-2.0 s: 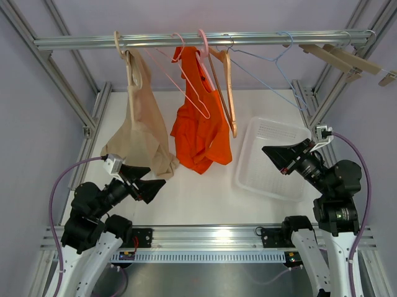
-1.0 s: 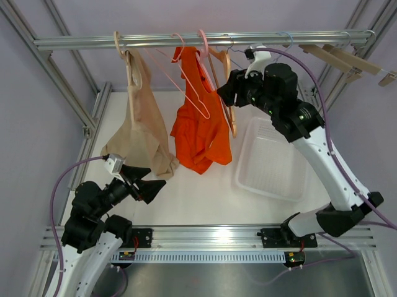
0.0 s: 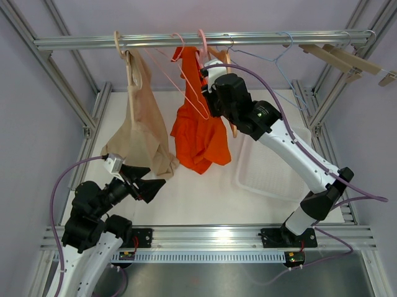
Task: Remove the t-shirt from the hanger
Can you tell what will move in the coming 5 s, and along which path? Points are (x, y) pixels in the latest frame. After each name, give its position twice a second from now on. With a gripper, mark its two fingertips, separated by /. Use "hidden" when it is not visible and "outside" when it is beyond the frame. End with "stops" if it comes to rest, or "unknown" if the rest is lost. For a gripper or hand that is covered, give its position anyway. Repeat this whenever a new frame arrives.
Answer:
orange t-shirt: (200, 121) (200, 121) (203, 116) (207, 136) (208, 149) (202, 150) (199, 132) (197, 125) (197, 122) (214, 110) (202, 134)
pink plastic hanger: (203, 73) (196, 75) (209, 70) (216, 102) (211, 121) (208, 124) (208, 121) (207, 117) (208, 112) (206, 125) (185, 155)
robot's left gripper: (150, 168)/(165, 179) (150, 168)/(165, 179) (152, 168)/(166, 177) (156, 156)/(168, 164) (192, 150)/(204, 156) (208, 137)/(222, 139) (218, 135)/(219, 135) (218, 124)/(219, 125) (221, 119)/(222, 119) (217, 136)/(217, 137) (192, 175)/(191, 176)
robot's right gripper: (209, 102)/(215, 99) (212, 101)/(215, 100) (218, 91)/(221, 90) (225, 127)/(228, 126) (222, 153)/(225, 152) (217, 160)/(220, 159) (209, 166)/(219, 162) (204, 188)/(218, 180) (209, 194)/(209, 194) (217, 183)/(217, 183) (220, 147)/(220, 147)

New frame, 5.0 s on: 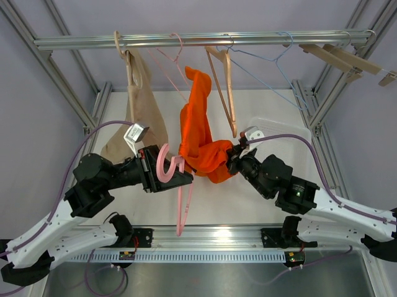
orange t-shirt: (202, 135) (199, 143) (195, 147) (194, 148) (212, 127) (252, 118) (280, 120) (280, 124) (272, 155) (271, 163) (271, 162)
pink plastic hanger: (185, 156) (175, 175) (170, 182) (159, 195) (150, 207) (150, 202) (154, 188) (162, 176) (170, 168) (182, 149) (189, 125)
robot's left gripper: (192, 177)/(192, 178) (182, 198)/(181, 200) (176, 204)/(174, 206) (166, 212)/(165, 213) (156, 223)/(156, 224) (153, 221)/(153, 222) (159, 205)/(160, 207) (165, 200)/(166, 201) (176, 189)/(177, 190) (195, 167)/(197, 168) (202, 132)/(204, 132)
robot's right gripper: (219, 146)/(219, 146) (201, 146)/(211, 135) (188, 153)/(189, 149) (205, 131)/(205, 131) (215, 95)/(215, 95) (278, 82)/(278, 82) (291, 86)/(291, 86) (306, 99)/(306, 99) (289, 135)/(293, 136) (271, 138)/(287, 143) (207, 174)/(220, 162)

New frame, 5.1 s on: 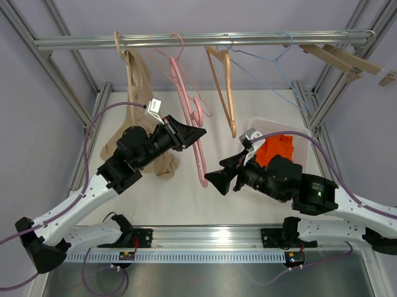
pink plastic hanger: (190, 119) (188, 117) (198, 108) (219, 97) (224, 107) (233, 106) (229, 105) (221, 90) (211, 76) (210, 72) (211, 72)
robot's left gripper: (203, 130)/(204, 129) (206, 126)/(207, 125) (188, 133)/(197, 135) (130, 156)/(142, 167) (127, 170)/(143, 178) (128, 172)/(145, 179) (128, 172)/(144, 179) (128, 173)/(145, 180) (127, 176)/(145, 181) stops
robot's right gripper: (205, 174)/(220, 161) (206, 166)/(209, 163) (218, 161)/(218, 161) (242, 146)/(242, 146) (241, 157)/(241, 157) (252, 154)/(252, 154) (251, 149)/(251, 149) (240, 133)/(240, 133) (226, 110)/(226, 110) (223, 106)/(223, 106) (219, 106)/(226, 104)

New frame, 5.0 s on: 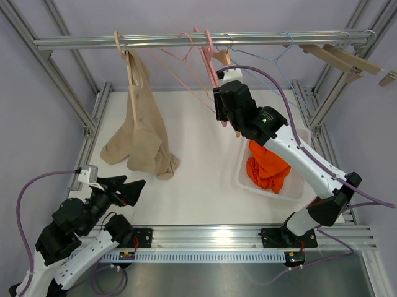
beige t-shirt: (141, 129) (141, 129) (141, 129) (141, 128) (139, 128) (136, 124) (133, 119) (137, 122) (144, 135) (156, 148) (155, 147)
beige plastic hanger: (130, 79) (130, 79) (130, 79) (130, 79) (131, 79) (129, 78) (125, 76) (131, 82) (146, 107) (155, 125) (154, 125)
robot's left gripper: (126, 176)/(143, 180) (124, 176)/(142, 179) (119, 174)/(138, 175) (119, 174)/(138, 175) (119, 174)/(138, 175) (119, 174)/(138, 175) (121, 172)/(139, 173) (125, 165)/(141, 167) (135, 146)/(148, 145) (153, 131)/(166, 127) (158, 125)/(167, 121)
robot's right gripper: (219, 106)/(228, 104) (221, 106)/(236, 102) (136, 111)/(156, 100) (128, 110)/(143, 102) (134, 108)/(144, 102) (141, 102)/(143, 101) (138, 97)/(140, 97) (141, 97)/(143, 96) (164, 131)/(165, 131) (175, 149)/(177, 148) (175, 154)/(177, 153)

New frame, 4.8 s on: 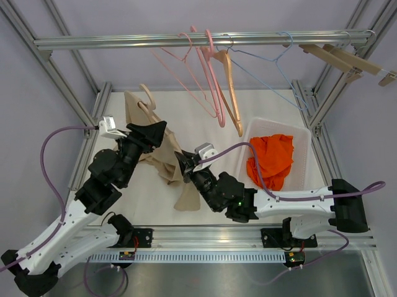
beige t-shirt: (158, 148) (152, 144) (148, 134) (148, 134) (145, 125) (139, 111) (166, 146) (169, 166) (167, 168) (212, 138) (278, 120)
beige plastic hanger: (156, 126) (151, 124) (144, 124) (146, 127) (140, 126) (128, 123) (138, 162) (138, 189) (135, 196) (137, 202) (132, 193)
robot's left gripper: (154, 125)/(164, 121) (159, 124)/(161, 123) (153, 129)/(155, 128) (155, 130)/(156, 130) (155, 134)/(156, 133) (137, 127)/(137, 127) (146, 177)/(145, 178) (141, 209)/(139, 211) (138, 213)/(137, 216) (139, 220)/(138, 222) (133, 209)/(134, 210)
robot's right gripper: (177, 150)/(178, 150) (172, 157)/(174, 156) (162, 178)/(180, 165) (164, 198)/(177, 187) (171, 197)/(171, 197) (172, 214)/(172, 214) (184, 159)/(184, 159) (171, 157)/(182, 143) (167, 161)/(167, 161) (223, 112)/(223, 112) (314, 69)/(314, 69)

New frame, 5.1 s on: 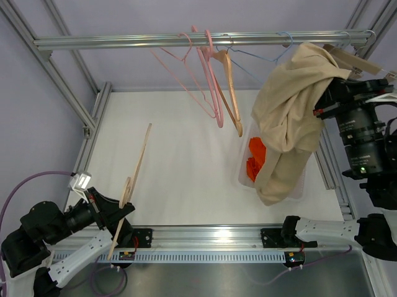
beige t-shirt: (293, 118) (277, 133) (270, 160) (269, 164) stops
beige plastic hanger: (130, 190) (138, 181) (146, 170) (158, 158) (140, 128) (139, 94) (140, 87) (142, 85) (142, 81) (142, 78) (142, 75)
robot's left gripper: (132, 205)/(134, 206) (142, 195)/(144, 195) (151, 182)/(152, 183) (162, 170)/(164, 171) (146, 135)/(148, 134) (145, 96)/(146, 95) (151, 81)/(152, 79) (146, 83)/(146, 81) (147, 88)/(147, 86) (145, 81)/(146, 79) (147, 74)/(148, 72)
robot's right gripper: (313, 66)/(313, 66) (299, 88)/(299, 88) (279, 152)/(283, 154) (279, 138)/(299, 149) (271, 146)/(291, 150) (259, 151)/(278, 153) (256, 152)/(276, 154) (256, 153)/(275, 154) (255, 153)/(274, 153) (252, 151)/(271, 152) (251, 150)/(269, 151)

